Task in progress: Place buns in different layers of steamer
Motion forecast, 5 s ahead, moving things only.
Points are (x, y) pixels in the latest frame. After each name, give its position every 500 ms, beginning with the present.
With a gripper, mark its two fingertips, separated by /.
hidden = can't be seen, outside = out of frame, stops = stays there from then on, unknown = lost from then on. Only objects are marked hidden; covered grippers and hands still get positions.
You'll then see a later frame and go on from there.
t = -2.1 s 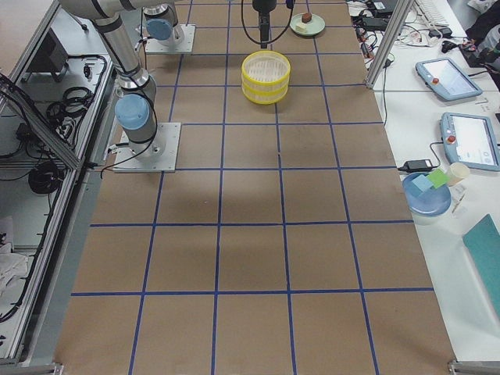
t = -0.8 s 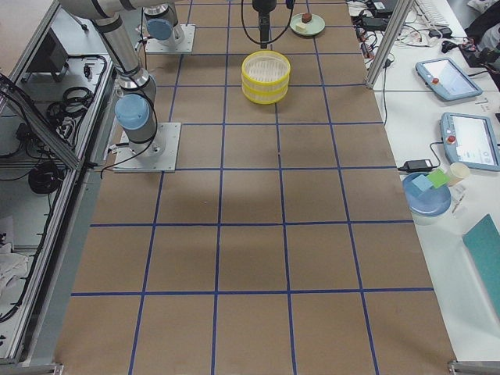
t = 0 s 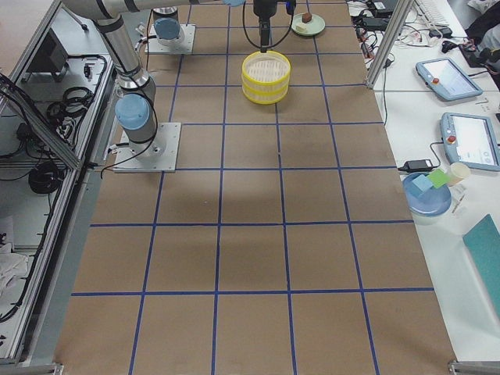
yellow upper steamer layer: (266, 70) (266, 70) (266, 71) (266, 72) (265, 66) (264, 59) (262, 55) (261, 56) (259, 62) (258, 66) (258, 66)
robot's left gripper: outside outside/(292, 8) (305, 10)/(301, 19) (307, 22)/(303, 30) (307, 26)/(303, 33) (304, 30)/(302, 34) (305, 25)/(304, 26) (308, 20)/(308, 21) (304, 34)/(304, 35) (286, 55)/(286, 56) (274, 65)/(274, 66)
robot's right gripper: (263, 36)/(264, 51) (269, 55)/(270, 70) (270, 70)/(271, 84) (266, 79)/(267, 89) (264, 85)/(265, 89) (264, 81)/(264, 82) (262, 69)/(262, 71) (261, 79)/(261, 80) (257, 82)/(257, 83) stops

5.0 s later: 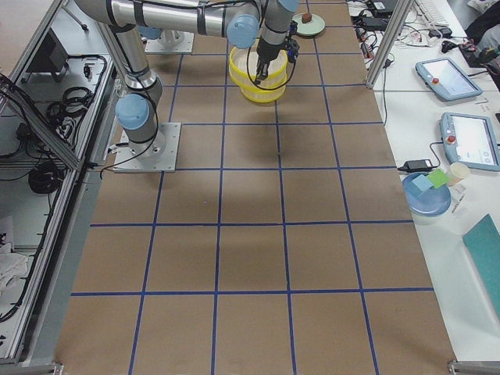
yellow upper steamer layer: (258, 66) (261, 65) (263, 65) (267, 63) (268, 62) (267, 66) (265, 69) stops
robot's left gripper: (273, 65)/(274, 67) (268, 61)/(270, 68) (276, 48)/(278, 55) (287, 24)/(288, 30) (289, 14)/(286, 22) (299, 9)/(293, 18) (304, 16)/(293, 22) (306, 16)/(295, 23) (307, 18)/(296, 25) (306, 21)/(297, 26) (303, 20)/(300, 22)
robot's right gripper: (257, 82)/(257, 84) (257, 82)/(257, 84) (262, 83)/(262, 84) (267, 76)/(267, 77) (267, 79)/(267, 80) (265, 83)/(265, 84) (265, 84)/(265, 85) (263, 85)/(263, 87) (262, 84)/(263, 87) (268, 69)/(269, 80) (266, 35)/(267, 48)

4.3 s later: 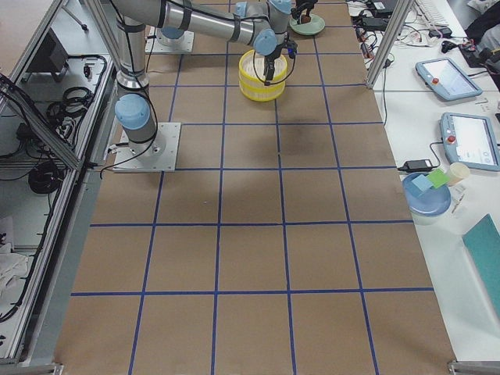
brown bun: (305, 18) (307, 15) (308, 12) (307, 13) (305, 15) (303, 18) (288, 30) (273, 43) (258, 55) (254, 57) (252, 57)
robot's left gripper: (306, 21)/(297, 27) (303, 21)/(299, 24) (306, 15)/(303, 17) (309, 12)/(308, 13) (311, 11)/(309, 13) (302, 22)/(301, 24) (280, 42)/(279, 44) (269, 46)/(267, 50) (269, 41)/(263, 51) (270, 36)/(264, 46) (278, 7)/(277, 17)
robot's right gripper: (265, 79)/(266, 87) (267, 44)/(268, 57) (265, 30)/(268, 44) stops

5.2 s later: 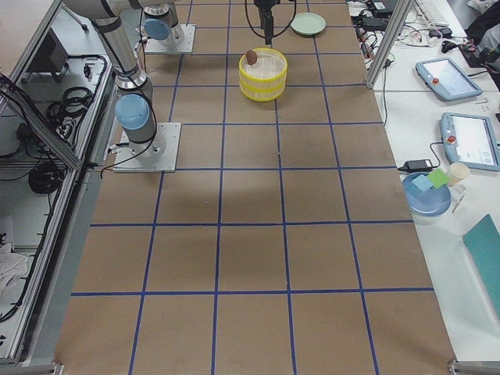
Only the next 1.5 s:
robot's left gripper: outside/(277, 5) outside outside outside

